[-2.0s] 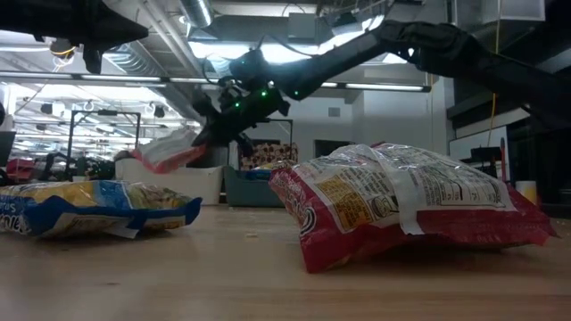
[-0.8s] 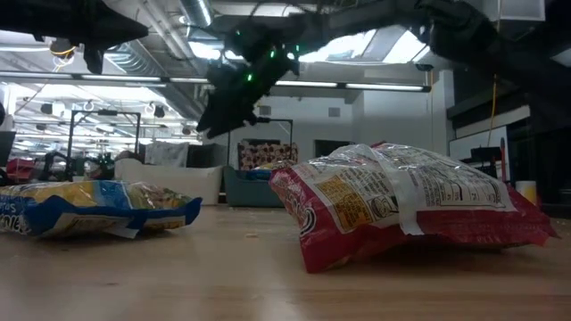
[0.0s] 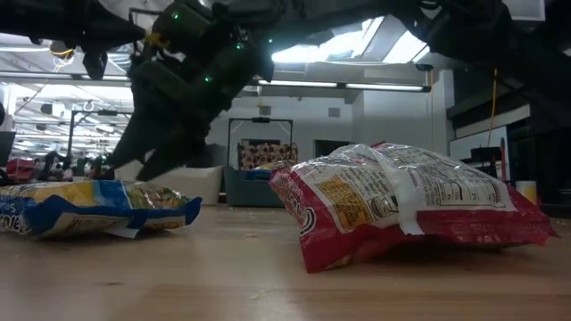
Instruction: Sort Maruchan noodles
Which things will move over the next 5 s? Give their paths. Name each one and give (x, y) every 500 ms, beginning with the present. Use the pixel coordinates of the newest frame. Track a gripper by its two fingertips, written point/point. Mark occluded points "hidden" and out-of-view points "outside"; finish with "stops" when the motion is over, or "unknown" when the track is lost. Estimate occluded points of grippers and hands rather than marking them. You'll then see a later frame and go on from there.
blue ramen packet: (94, 209) (92, 207) (89, 203) (134, 167) (100, 206) (100, 206) (133, 205) (215, 202) (241, 202) stops
robot's left gripper: (145, 34)/(145, 34) (144, 40)/(144, 40) (144, 42)/(144, 42) (144, 43)/(144, 43) (144, 43)/(144, 42) (144, 43)/(144, 43) (145, 45)/(145, 45) (145, 46)/(145, 45) (144, 55)/(144, 54) (142, 56)/(142, 56) (142, 61)/(141, 61)
robot's right gripper: (112, 162)/(138, 179) (104, 198)/(140, 221) (119, 205)/(131, 214) (138, 204)/(138, 204) (172, 148)/(172, 148) (100, 138)/(109, 152) (110, 196)/(120, 191) (203, 207)/(209, 201) (284, 148)/(289, 149) (286, 186)/(300, 194) (253, 171)/(279, 189)

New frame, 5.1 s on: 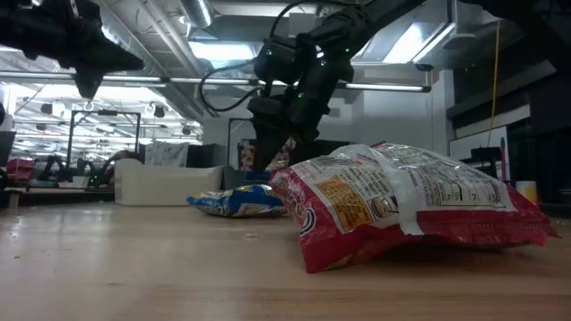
blue ramen packet: (243, 202) (236, 202) (232, 202) (232, 202) (231, 202) (231, 201) (232, 201) (234, 201) (231, 198) (227, 193) (220, 182)
robot's left gripper: (142, 66)/(142, 65) (147, 106)/(147, 105) (150, 125)/(150, 125) (149, 179)/(149, 179) (165, 210)/(165, 210) (176, 212)/(176, 212) (178, 210)/(178, 210) (184, 205)/(184, 205) (184, 206)/(184, 206) (180, 206)/(180, 206) (177, 186)/(177, 186)
robot's right gripper: (255, 175)/(282, 189) (250, 195)/(280, 210) (244, 194)/(275, 210) (243, 193)/(273, 210) (238, 190)/(268, 209) (224, 177)/(254, 202) (216, 187)/(248, 216) (208, 184)/(238, 215) (216, 194)/(231, 210) (212, 181)/(225, 198) (209, 155)/(219, 172)

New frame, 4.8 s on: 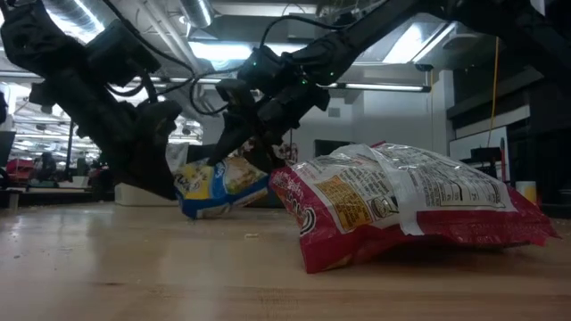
blue ramen packet: (221, 185) (219, 176) (221, 163) (281, 128) (292, 124) (295, 141) (291, 134) (289, 138) (273, 153) (270, 159) (272, 164)
robot's left gripper: (177, 196)/(177, 196) (176, 186)/(176, 186) (173, 189)/(173, 189) (172, 189)/(172, 189) (174, 188)/(174, 188) (175, 187)/(175, 187) stops
robot's right gripper: (209, 163)/(221, 180) (207, 150)/(212, 159) (216, 140)/(221, 148) (275, 112)/(279, 117) (287, 108)/(287, 112) (295, 128)/(295, 131) (289, 110)/(287, 113) (287, 124)/(285, 125) (284, 128)/(281, 129) (273, 123)/(274, 123) (274, 157)/(275, 156)

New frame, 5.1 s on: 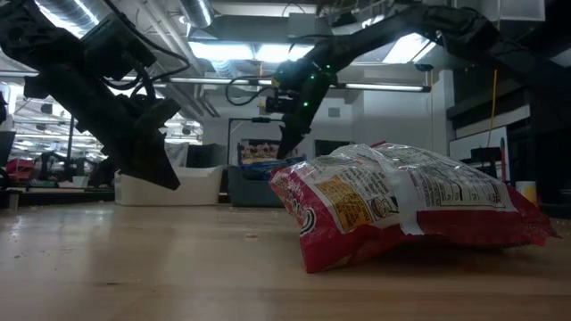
dark red ramen packet: (407, 206) (407, 206) (407, 206) (407, 206) (407, 206) (409, 207) (383, 202) (326, 180) (259, 149) (224, 131) (196, 116)
robot's left gripper: (177, 184)/(177, 184) (178, 184)/(178, 184) (185, 178)/(185, 178) (184, 178)/(184, 178) (184, 179)/(184, 179) (181, 179)/(181, 179) (181, 178)/(181, 178) (183, 164)/(183, 164) (184, 69)/(184, 69) outside outside
robot's right gripper: (276, 159)/(278, 158) (287, 107)/(289, 112) (353, 80)/(346, 105) (376, 122)/(357, 152) (364, 121)/(331, 171) (374, 161)/(344, 206) (355, 173)/(346, 189) (312, 149)/(309, 158) (264, 128)/(264, 132) (216, 95)/(219, 97) (208, 106)/(211, 109)

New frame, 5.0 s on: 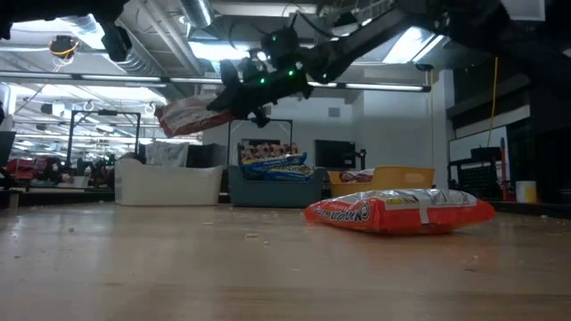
dark red ramen packet: (196, 116) (246, 112) (296, 108) (340, 110) (372, 120) (386, 119) (407, 141) (392, 147) (377, 154) (370, 164) (370, 164)
robot's right gripper: (208, 106)/(211, 109) (192, 121)/(196, 124) (261, 95)/(264, 97) (363, 104)/(363, 105) (368, 110)/(367, 111) (381, 106)/(379, 108) (400, 128)/(397, 130) (385, 131)/(381, 132) (376, 139)/(372, 140) (368, 141)/(359, 137) (335, 99)/(332, 103)

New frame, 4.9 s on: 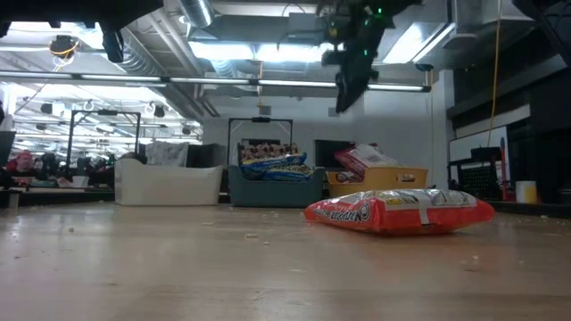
orange ramen packet: (400, 211) (400, 211) (400, 211) (400, 211) (383, 211) (378, 207) (340, 186) (291, 161) (244, 111) (216, 100) (192, 118)
robot's right gripper: (343, 116)/(339, 114) (375, 77)/(369, 96) (446, 159)/(436, 171) (480, 191)/(457, 201) (419, 194)/(410, 202) (425, 229)/(411, 230) (409, 232)/(405, 230) (354, 199)/(354, 199) (274, 129)/(274, 129) (249, 107)/(249, 107) (212, 130)/(212, 130)

